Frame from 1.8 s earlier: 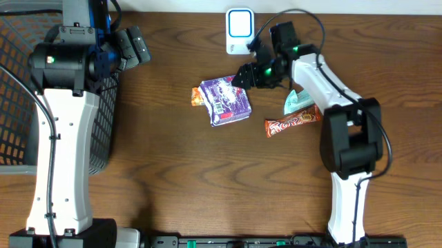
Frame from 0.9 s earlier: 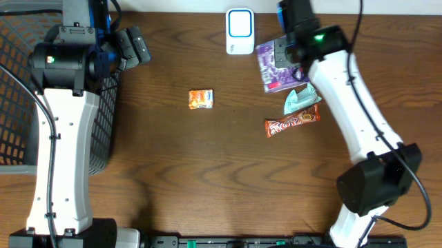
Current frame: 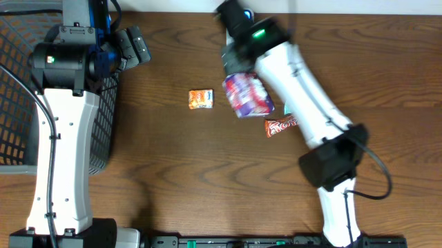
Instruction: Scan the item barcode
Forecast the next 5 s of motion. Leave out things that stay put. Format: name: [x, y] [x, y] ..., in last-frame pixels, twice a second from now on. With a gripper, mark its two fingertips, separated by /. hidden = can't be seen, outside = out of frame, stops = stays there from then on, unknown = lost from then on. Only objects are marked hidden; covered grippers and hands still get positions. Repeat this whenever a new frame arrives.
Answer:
purple and red packet: [248, 94] [236, 104] [236, 105] [238, 58] [243, 23] [254, 15] [267, 14] [291, 15] [362, 50] [419, 79] [419, 79]
robot's right gripper: [233, 61]/[259, 56] [262, 73]/[283, 73] [240, 105]/[251, 104] [243, 72]/[243, 72] [256, 18]/[256, 18] [260, 19]/[260, 19] [276, 2]/[276, 2] [315, 16]/[315, 16] [436, 59]/[436, 60] [413, 49]/[419, 70] [328, 62]/[350, 83]

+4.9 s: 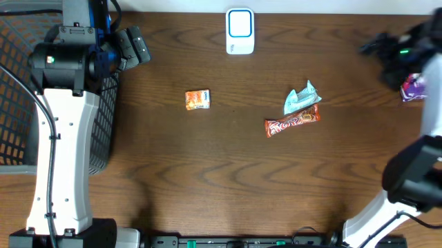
small teal packet: [301, 99] [301, 99] [301, 99] [301, 104] [301, 111] [300, 110] [283, 68] [260, 37] [237, 25] [245, 19] [244, 12]
red chocolate bar: [293, 121] [293, 121] [293, 121] [296, 126] [301, 133] stops
robot's right gripper: [350, 53]/[371, 77] [298, 77]/[318, 91] [295, 83]/[310, 99] [296, 97]/[306, 108] [297, 109]/[306, 117] [300, 115]/[300, 115] [288, 67]/[288, 67] [251, 30]/[251, 30] [236, 33]/[236, 33] [245, 23]/[245, 23] [240, 10]/[240, 11]

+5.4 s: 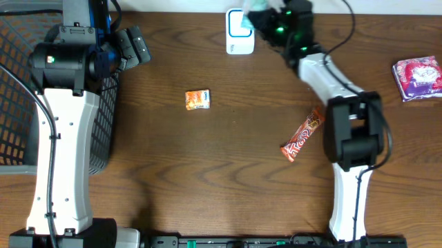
small teal packet: [254, 9] [356, 58] [375, 81] stops
robot's right gripper: [253, 17]/[253, 17] [359, 60]/[359, 61] [353, 80]/[382, 96] [290, 92]/[318, 105] [256, 104]/[288, 110] [241, 106]/[273, 110] [230, 108]/[258, 114] [227, 109]/[257, 116] [234, 109]/[264, 118] [233, 117]/[263, 127] [234, 119]/[264, 128]

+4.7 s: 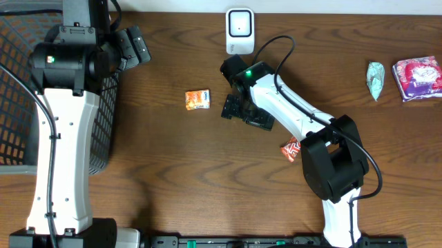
small teal packet: [375, 80] [375, 80] [375, 80] [375, 80] [375, 80] [375, 80] [375, 80] [375, 80] [375, 80] [375, 80] [388, 82]
red chocolate bar: [303, 134] [303, 134] [303, 134] [303, 134] [303, 134] [300, 133] [289, 101] [280, 44] [317, 55] [354, 66] [357, 88]
robot's right gripper: [232, 117]/[263, 127] [234, 118]/[264, 128] [243, 120]/[273, 129] [278, 124]/[305, 130] [291, 129]/[317, 133] [292, 142]/[309, 147] [292, 127]/[292, 127] [255, 36]/[255, 36] [237, 31]/[237, 31] [329, 38]/[329, 38] [399, 72]/[415, 78]

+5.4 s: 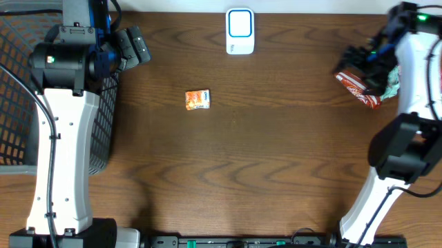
robot's right gripper: [328, 72]/[355, 91] [256, 85]/[286, 96] [226, 103]/[259, 106] [226, 96]/[258, 95] [224, 96]/[257, 95] [224, 95]/[256, 93] [221, 88]/[252, 86] [220, 87]/[251, 85] [201, 90]/[232, 84] [182, 76]/[212, 67] [194, 86]/[209, 80]

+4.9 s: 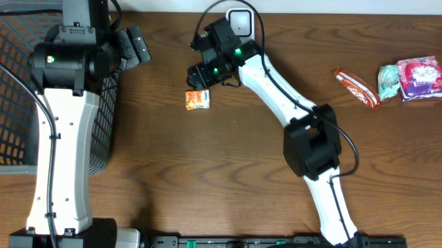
small orange packet: [198, 100] [193, 103] [193, 103] [193, 107] [193, 111] [191, 109] [192, 104] [198, 84] hidden hidden hidden
robot's right gripper: [190, 82]/[207, 75] [204, 102]/[208, 100] [197, 85]/[207, 78] [189, 94]/[197, 88] [197, 116]/[203, 111] [192, 106]/[203, 99] [194, 109]/[194, 109] [201, 77]/[201, 77] [237, 31]/[237, 31] outside [294, 20]/[294, 20]

